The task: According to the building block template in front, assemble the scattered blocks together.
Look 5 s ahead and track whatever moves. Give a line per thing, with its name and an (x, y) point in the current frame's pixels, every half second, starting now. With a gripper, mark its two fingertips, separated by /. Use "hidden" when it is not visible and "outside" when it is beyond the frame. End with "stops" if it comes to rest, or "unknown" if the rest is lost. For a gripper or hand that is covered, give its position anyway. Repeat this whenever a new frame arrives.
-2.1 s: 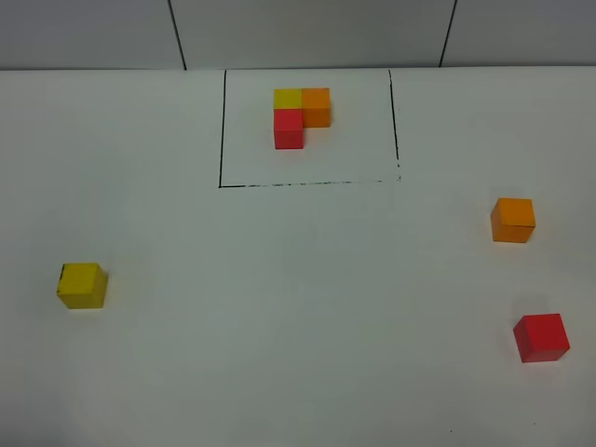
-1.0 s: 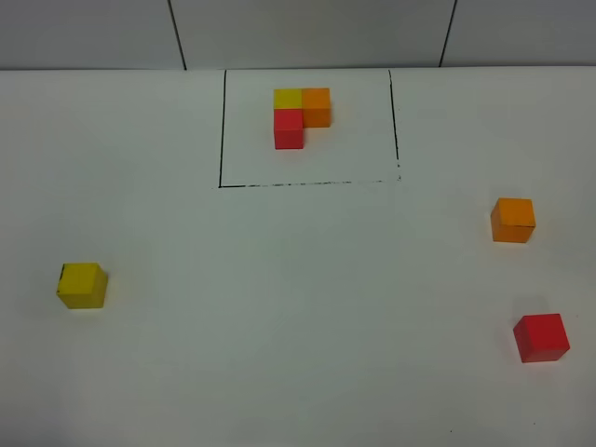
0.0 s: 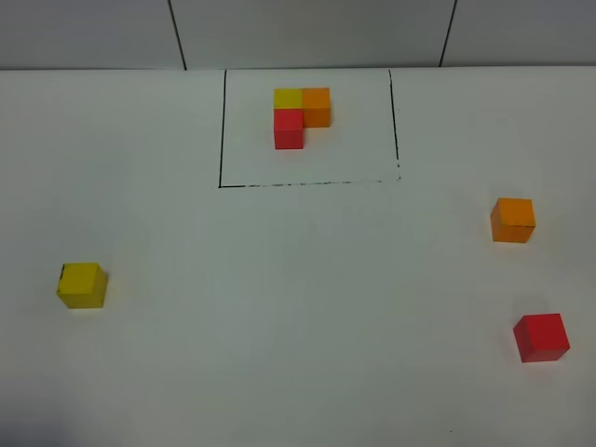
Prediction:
yellow block: (82, 286) (82, 286) (82, 286) (82, 286) (82, 286) (82, 286) (82, 286) (81, 286) (76, 265) (138, 234) (240, 208)
left gripper: outside outside (81, 278)/(0, 287) (88, 283)/(1, 293) (102, 293)/(15, 304) (106, 289)/(20, 298) (110, 296)/(28, 303) (101, 306)/(45, 310) (92, 289)/(52, 289) (145, 262)/(118, 250) (235, 240)/(229, 212)

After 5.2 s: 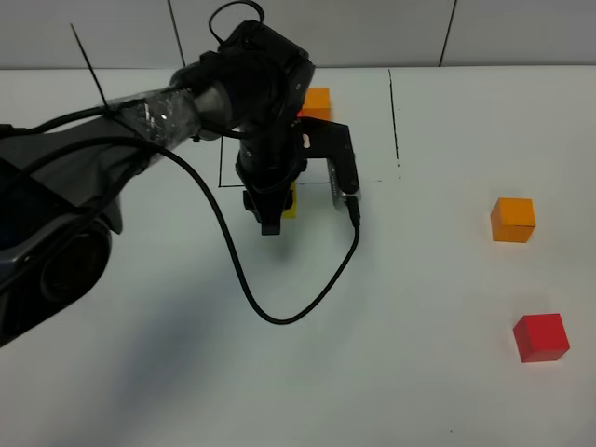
yellow block: (280, 197) (300, 209) (309, 212) stops
left gripper: (271, 232)/(274, 197) (290, 242)/(293, 207) (300, 246)/(303, 210) (301, 248)/(304, 211) (303, 249)/(306, 205) (307, 233)/(308, 183) (300, 157)/(291, 122) (112, 105)/(94, 85) outside outside outside

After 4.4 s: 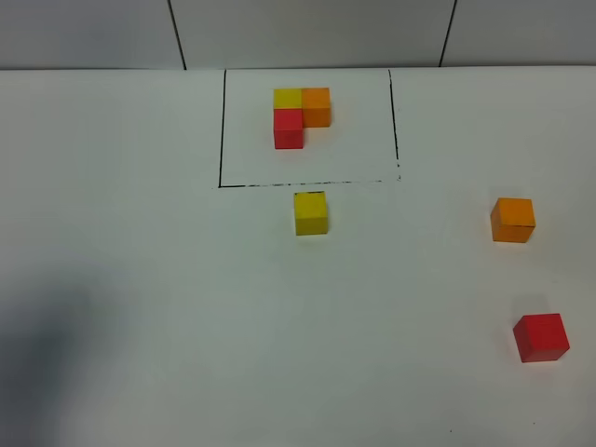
right gripper: outside outside outside outside outside outside outside outside (508, 213)/(594, 214) (502, 216)/(590, 215) (495, 218)/(582, 217)

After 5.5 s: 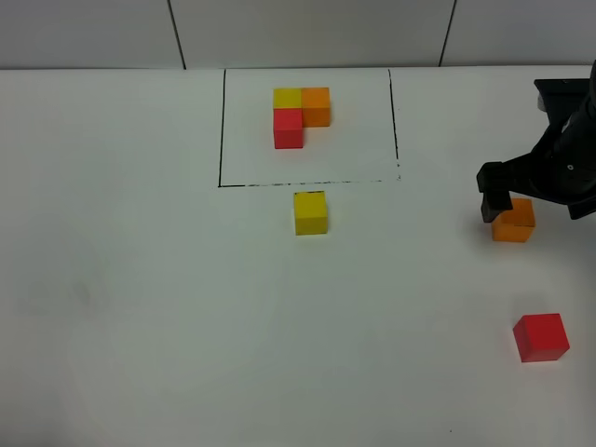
red block: (541, 338) (541, 338) (541, 338) (540, 338) (516, 327) (432, 295) (338, 266) (307, 257) (307, 251) (311, 245) (311, 243)
right gripper: (488, 221)/(575, 218) (509, 282)/(594, 280) (508, 343)/(594, 342) (510, 346)/(577, 346) (499, 337)/(546, 339) (415, 304)/(462, 304) (316, 276)/(360, 271) (287, 267)/(328, 260) (287, 261)/(327, 256) (291, 255)/(331, 252) (291, 254)/(332, 251)

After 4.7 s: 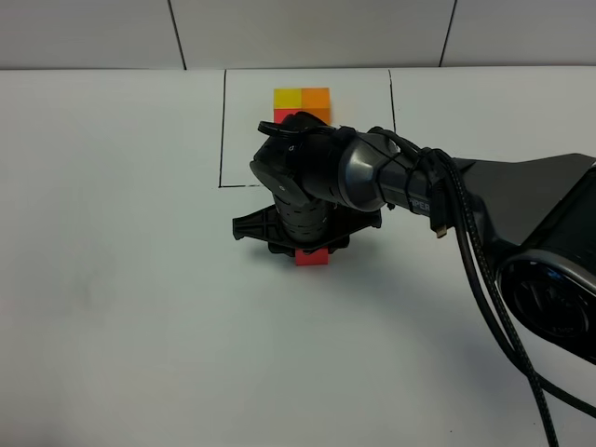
orange block: hidden hidden hidden hidden hidden (513, 220) (513, 220) (513, 220) (513, 220) (519, 222) (473, 216)
right gripper: (292, 254)/(332, 251) (291, 254)/(332, 251) (291, 253)/(331, 250) (288, 252)/(328, 250) (265, 249)/(330, 247) (252, 230)/(345, 221) (310, 224)/(405, 215) (393, 225)/(481, 220) (477, 226)/(556, 225) (495, 233)/(551, 231) (463, 236)/(490, 221)

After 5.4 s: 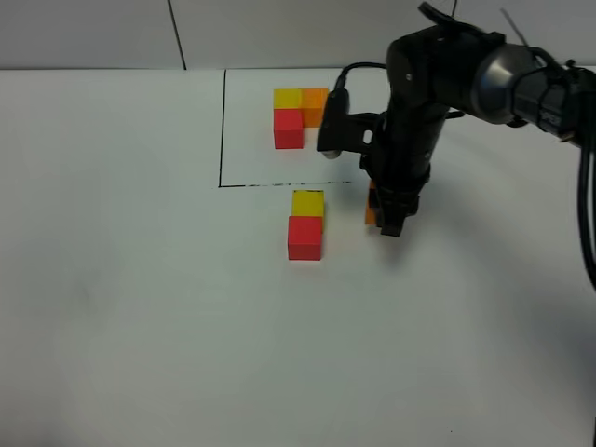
orange block: (382, 203) (358, 203) (356, 208) (356, 208) (351, 211) (340, 213) stops
right gripper: (390, 234)/(388, 198) (367, 225)/(365, 194) (363, 232)/(362, 200) (362, 236)/(362, 202) (356, 242)/(356, 207) (347, 247)/(346, 210) (347, 248)/(345, 210) (348, 248)/(346, 210) (349, 246)/(346, 205) (358, 234)/(358, 187) (375, 210)/(384, 160)

